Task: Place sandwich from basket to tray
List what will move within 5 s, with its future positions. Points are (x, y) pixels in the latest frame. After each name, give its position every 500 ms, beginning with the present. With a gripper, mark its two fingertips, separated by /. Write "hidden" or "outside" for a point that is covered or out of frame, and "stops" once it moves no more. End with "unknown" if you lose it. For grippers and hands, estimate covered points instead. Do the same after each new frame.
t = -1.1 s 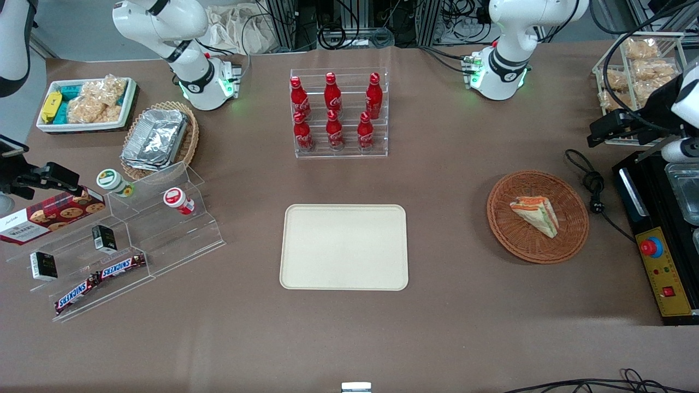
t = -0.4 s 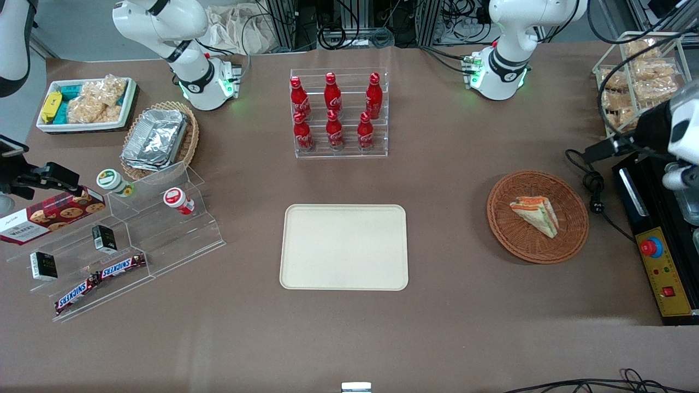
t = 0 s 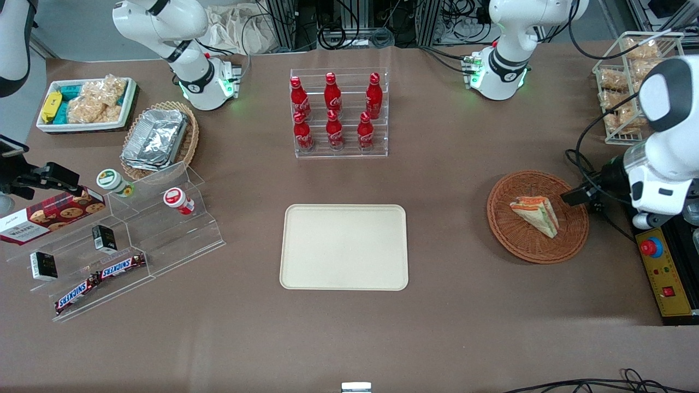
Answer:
triangular wrapped sandwich: (536, 214) (536, 214) (536, 214) (538, 216) (517, 210) (477, 196) (413, 217) (395, 230) (389, 230) stops
gripper: (569, 204)/(596, 185) (547, 223)/(567, 201) (535, 224)/(551, 203) (535, 220)/(542, 211) (547, 212)/(553, 206) (479, 193)/(485, 190) (403, 204)/(409, 204) (388, 222)/(397, 223) (379, 231)/(408, 232) (417, 233)/(451, 228) (468, 201)/(507, 196)

